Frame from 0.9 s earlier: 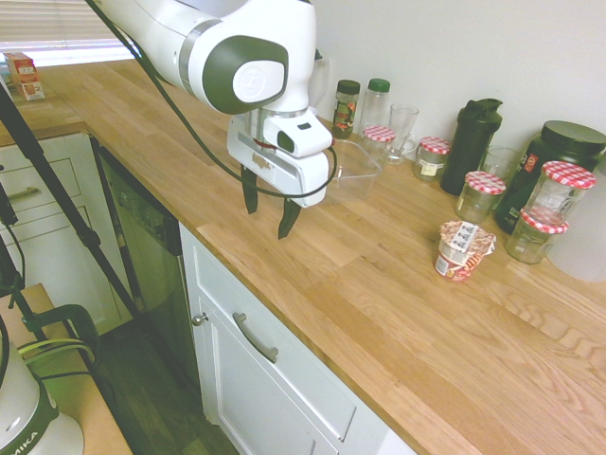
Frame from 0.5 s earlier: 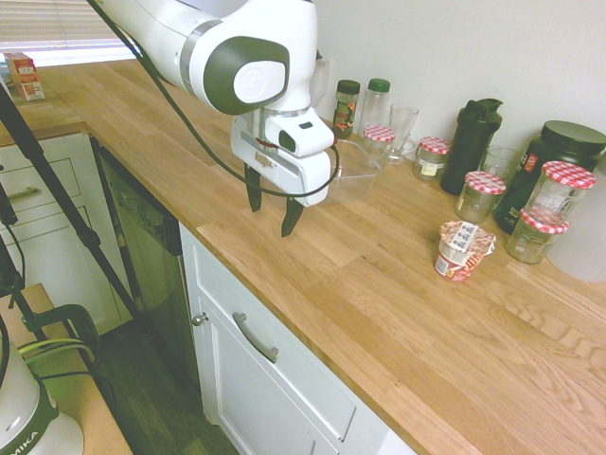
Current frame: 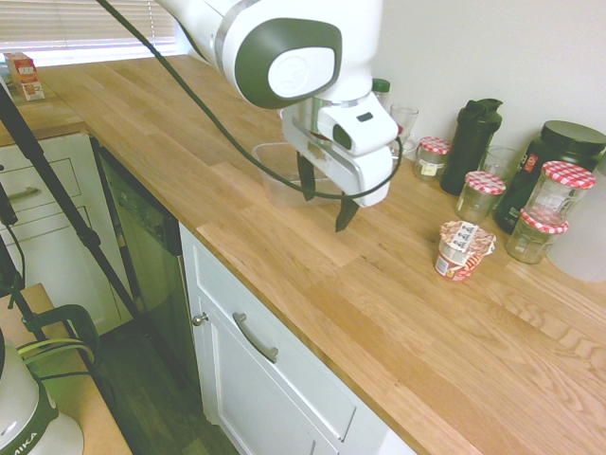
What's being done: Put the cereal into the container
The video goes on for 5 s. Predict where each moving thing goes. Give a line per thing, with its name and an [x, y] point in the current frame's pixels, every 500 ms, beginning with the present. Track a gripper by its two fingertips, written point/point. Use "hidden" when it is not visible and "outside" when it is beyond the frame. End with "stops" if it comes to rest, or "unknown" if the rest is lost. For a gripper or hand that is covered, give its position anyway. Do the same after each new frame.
red and white cereal cup: [462, 251] [462, 251] [462, 251] [461, 251] [461, 250] [452, 236] [437, 212] [392, 174] [324, 144] [311, 157] [304, 167]
gripper: [350, 230]/[320, 200] [413, 262]/[381, 232] [458, 268]/[425, 242] [471, 264]/[438, 238] [477, 264]/[443, 239] [474, 259]/[446, 239] [450, 218]/[421, 203] [396, 172]/[370, 162] [336, 147]/[314, 141] [315, 166]/[294, 160] [314, 174]/[293, 166]

